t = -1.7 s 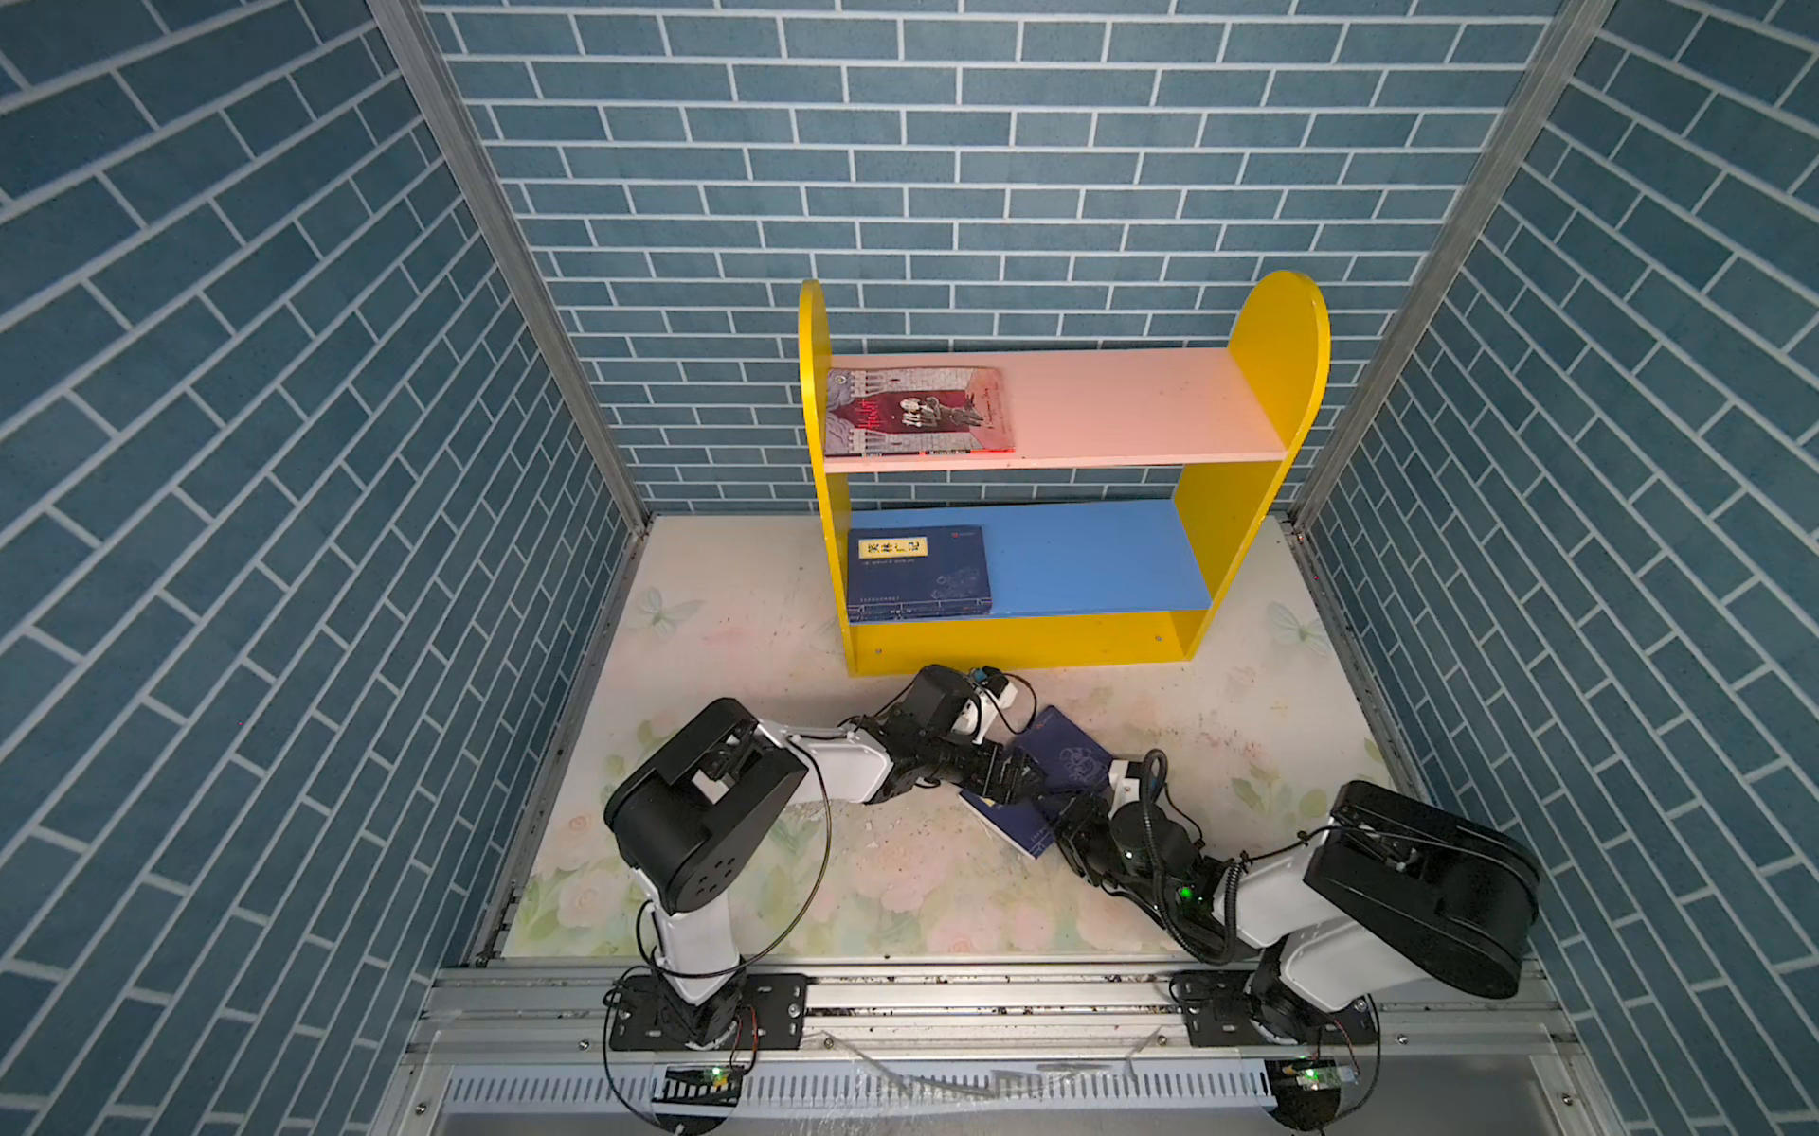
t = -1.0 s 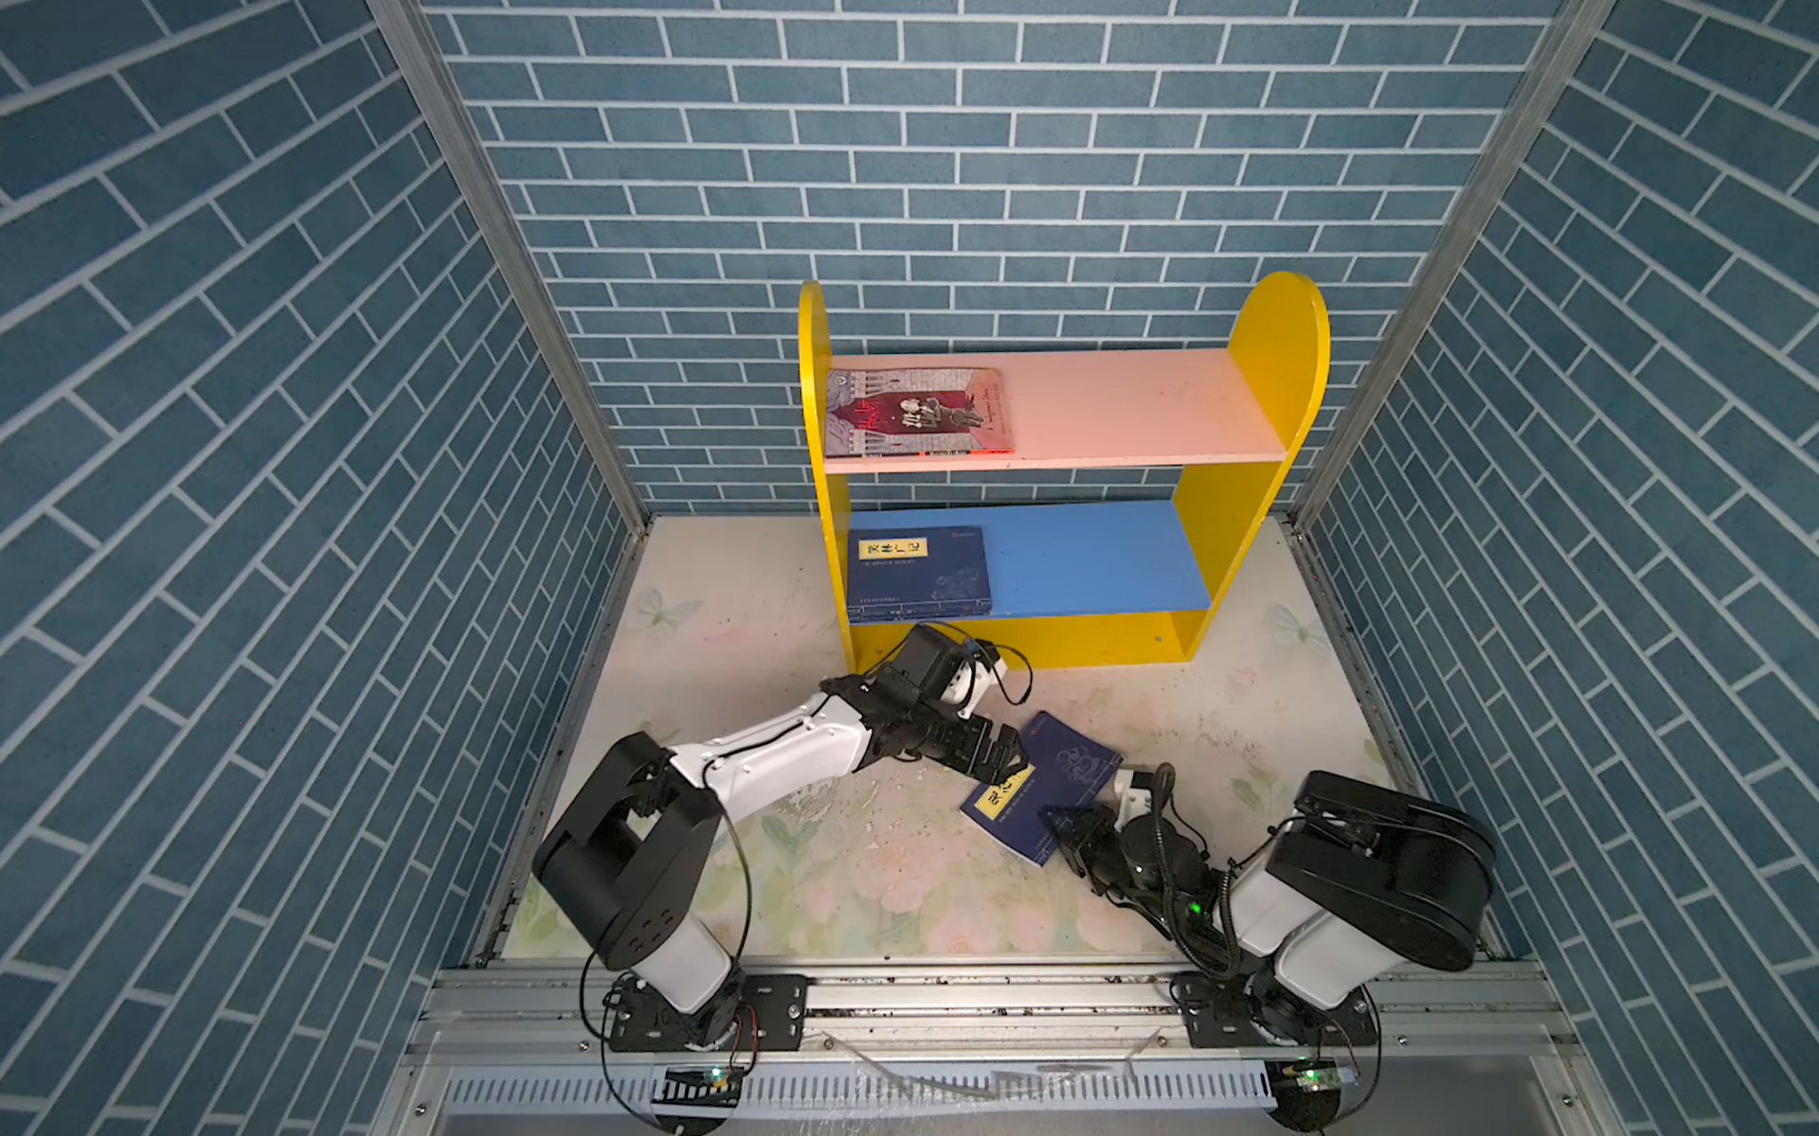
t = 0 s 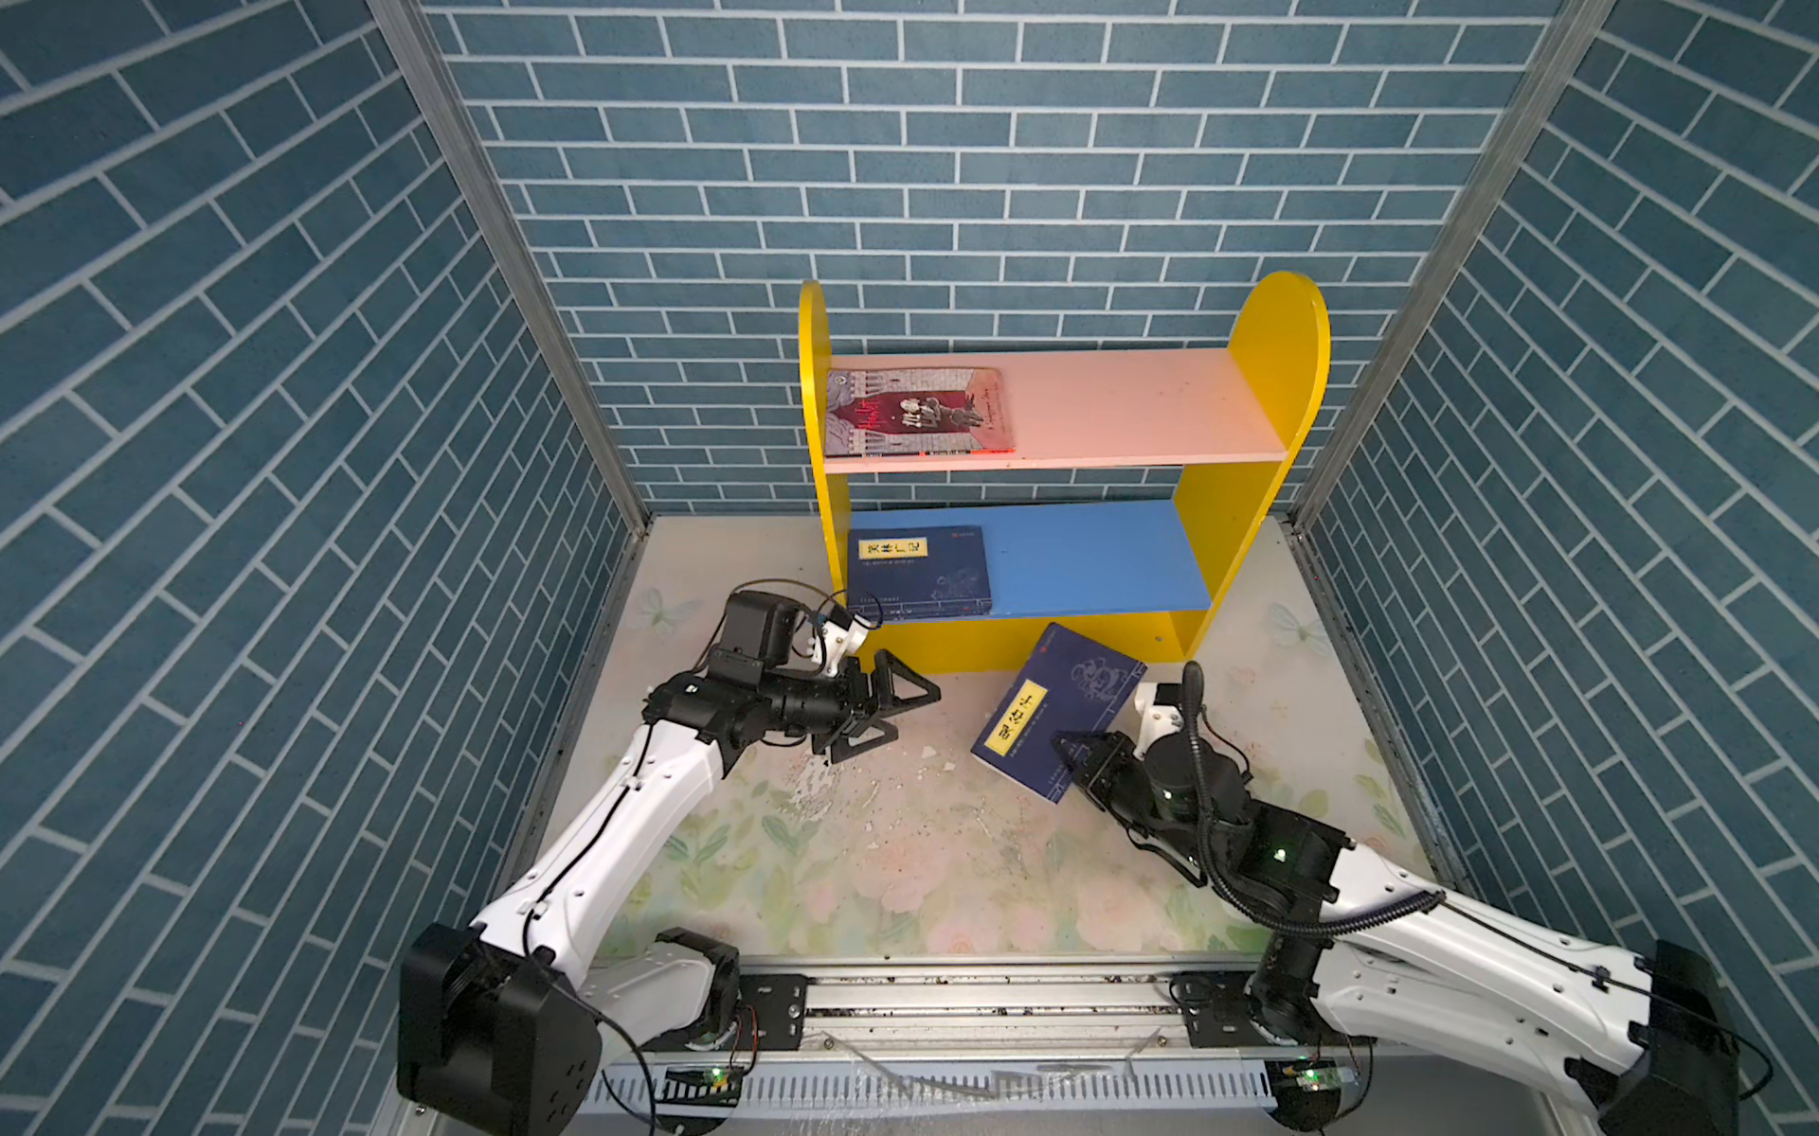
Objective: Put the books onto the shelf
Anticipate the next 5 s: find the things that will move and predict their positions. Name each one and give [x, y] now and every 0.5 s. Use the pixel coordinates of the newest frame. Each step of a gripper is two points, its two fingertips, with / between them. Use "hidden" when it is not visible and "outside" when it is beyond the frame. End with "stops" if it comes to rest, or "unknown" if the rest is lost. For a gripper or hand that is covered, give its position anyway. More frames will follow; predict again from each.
dark blue book with yellow label: [1057, 713] [1027, 657] [996, 601] [978, 587] [977, 578] [972, 584] [961, 590] [957, 589] [958, 585] [949, 611] [958, 608]
robot's left gripper: [899, 730]/[938, 693] [903, 738]/[931, 691] [923, 689]/[947, 647] [925, 661]/[949, 627] [929, 639]/[947, 612] [925, 616]/[932, 603] [919, 607]/[922, 602] [919, 604]/[921, 599] [917, 603]/[919, 598] [914, 626]/[916, 622] [874, 634]/[887, 602]
robot's right gripper: [1055, 738]/[1057, 741] [1009, 658]/[1012, 661] [986, 622]/[988, 625] [963, 609]/[964, 613] [963, 602]/[964, 605] [959, 607]/[959, 611] [948, 613]/[947, 624] [963, 622]/[963, 637] [984, 610]/[984, 627] [983, 610]/[984, 619] [986, 606]/[986, 610]

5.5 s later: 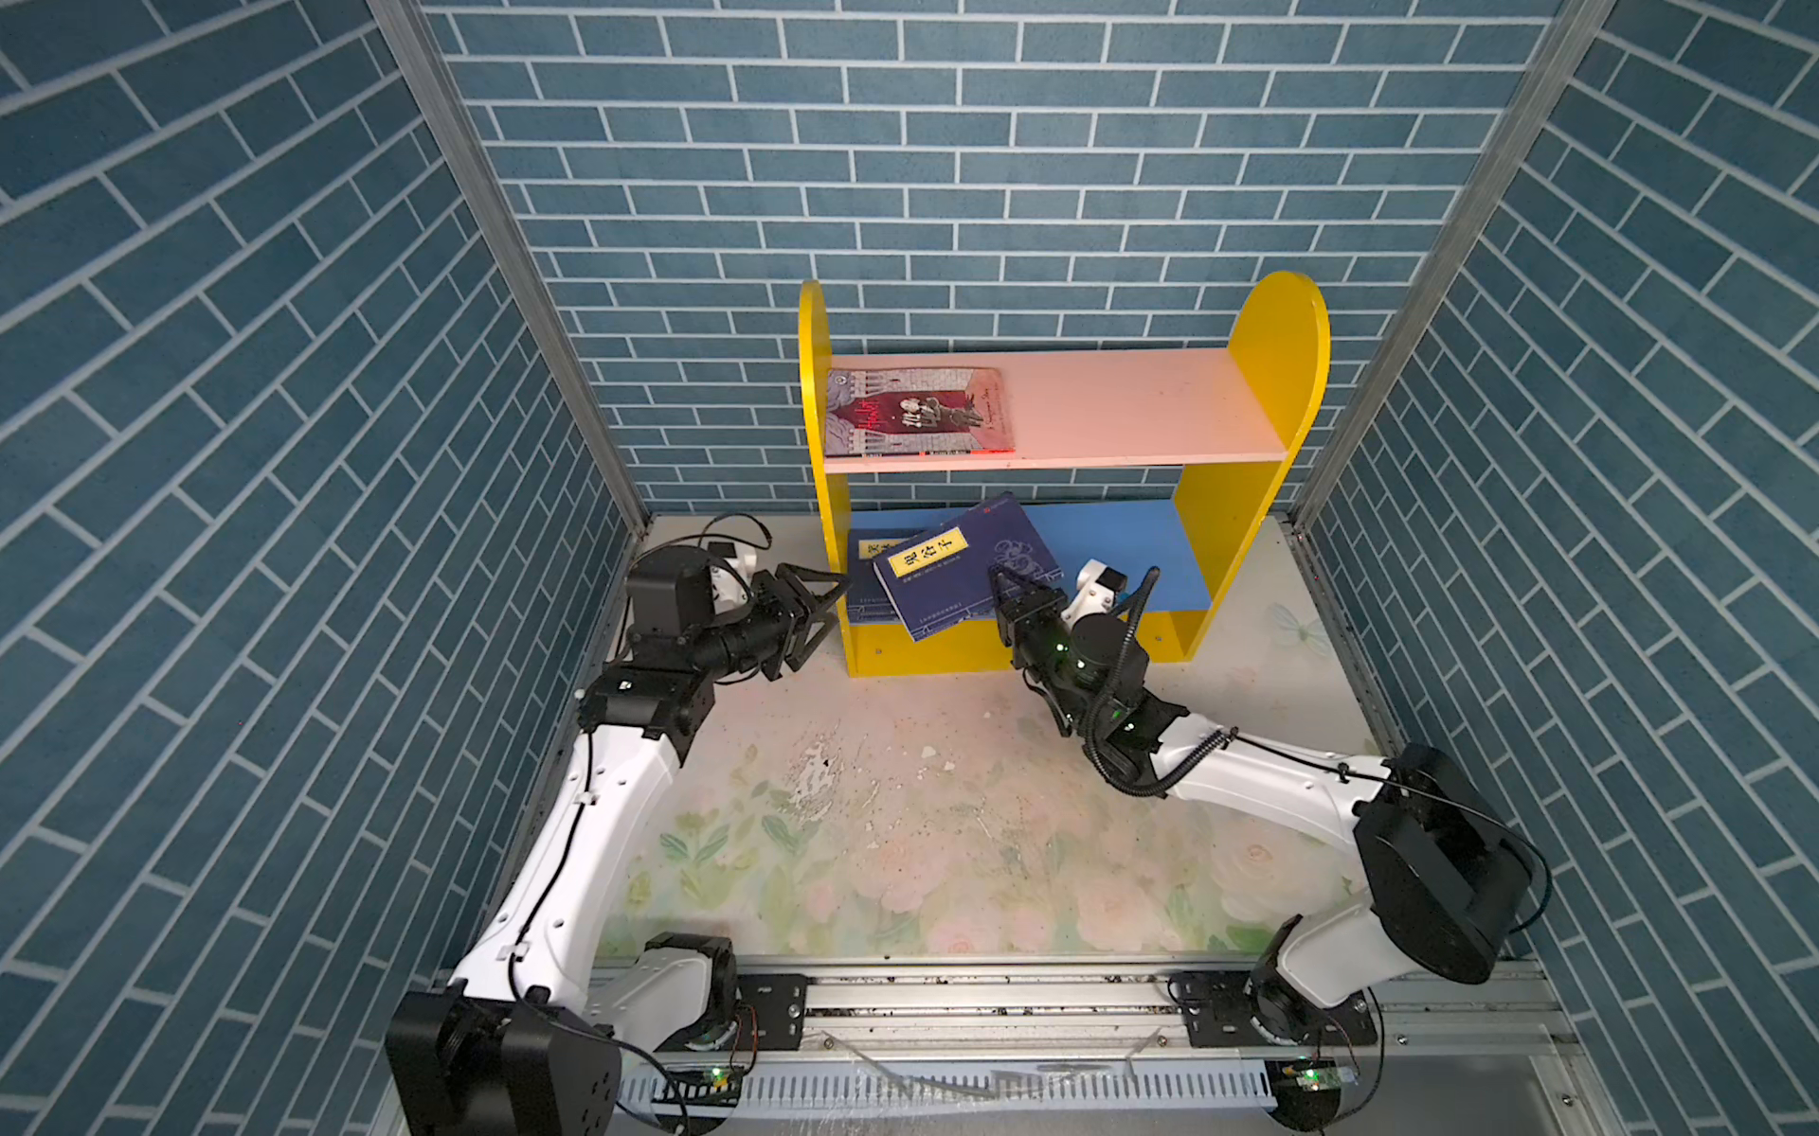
dark blue book with yellow label: [966, 565] [955, 537] [939, 540] [926, 550] stops
robot's right gripper: [995, 567]/[995, 571] [974, 535]/[975, 539] [948, 533]/[950, 540] [943, 534]/[949, 551] [942, 557]/[949, 580] [937, 558]/[947, 589] [945, 558]/[957, 592] [1014, 572]/[1032, 597] [1002, 567]/[1020, 582] [997, 566]/[1010, 577] [991, 570]/[999, 576]

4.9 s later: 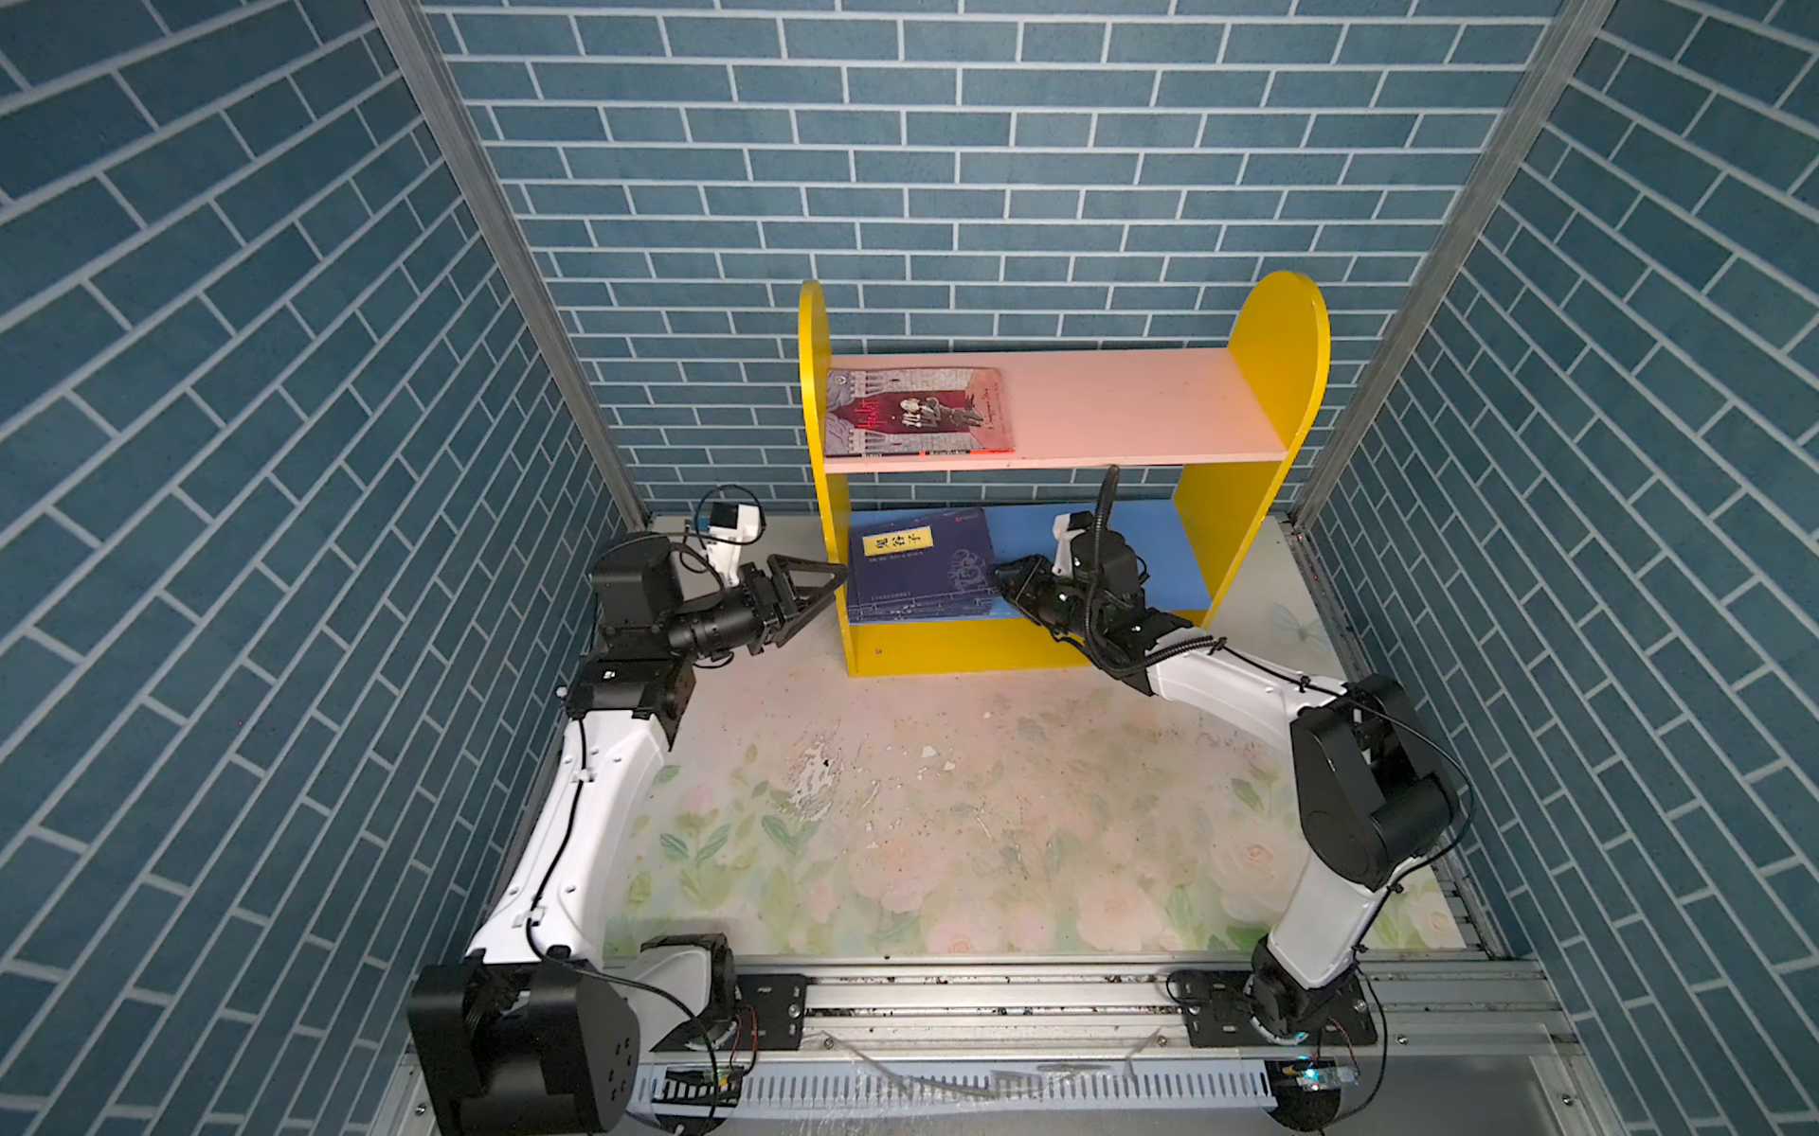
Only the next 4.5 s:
robot's left gripper: [833, 592]/[845, 571] [831, 591]/[843, 570] [829, 589]/[841, 567] [826, 585]/[838, 563] [815, 587]/[831, 560] [713, 615]/[776, 595] [703, 683]/[769, 671] [715, 673]/[778, 671] [718, 678]/[783, 684] [726, 655]/[792, 663]
robot's right gripper: [991, 569]/[1000, 577] [990, 571]/[997, 577] [987, 572]/[993, 577] [985, 579]/[989, 583] [991, 574]/[1005, 585] [1053, 615]/[1086, 629] [1168, 677]/[1244, 693] [1265, 695]/[1341, 726] [1240, 676]/[1311, 696] [1233, 665]/[1303, 683]

